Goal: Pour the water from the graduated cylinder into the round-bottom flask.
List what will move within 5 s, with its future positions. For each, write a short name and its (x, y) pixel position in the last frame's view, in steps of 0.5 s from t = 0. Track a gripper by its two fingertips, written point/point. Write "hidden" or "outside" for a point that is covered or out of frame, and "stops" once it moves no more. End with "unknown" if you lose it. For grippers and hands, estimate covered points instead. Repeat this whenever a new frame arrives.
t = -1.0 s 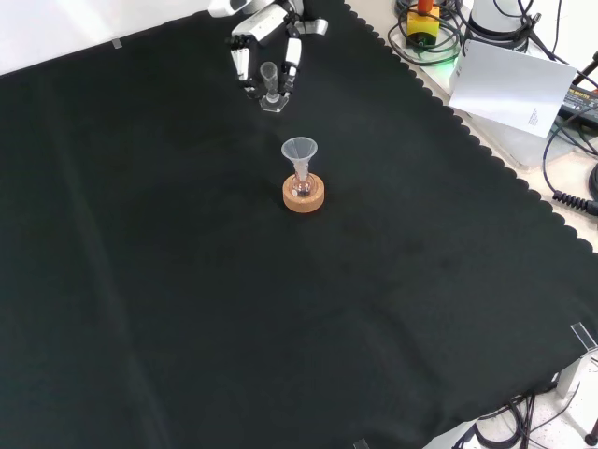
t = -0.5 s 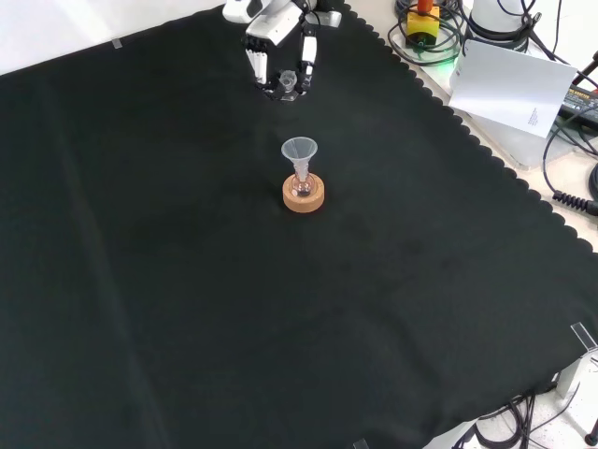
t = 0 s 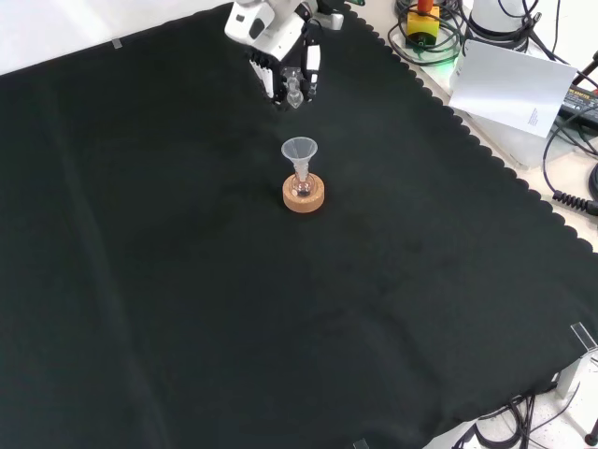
clear graduated cylinder: (292, 86) (294, 93) (296, 96) (298, 100) (298, 105) (300, 107) (304, 109) (306, 109) (306, 107) (303, 103) (302, 100)
robot gripper: (281, 105)/(306, 98) (282, 112)/(306, 103) (283, 115)/(307, 105) (285, 118)/(308, 106) (284, 121)/(309, 108) (287, 123)/(311, 110) (291, 125)/(315, 111) (293, 125)/(317, 110) (293, 122)/(317, 106) (290, 118)/(314, 101) (289, 115)/(313, 98)

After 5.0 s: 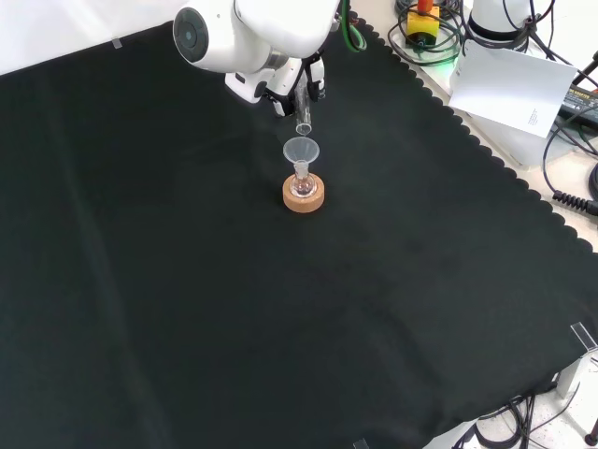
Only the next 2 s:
clear graduated cylinder: (302, 100) (302, 100) (302, 101) (310, 111) (308, 104)
robot gripper: (289, 115)/(313, 98) (289, 115)/(313, 98) (290, 117)/(314, 100) (298, 128)/(322, 113) (296, 122)/(320, 109)

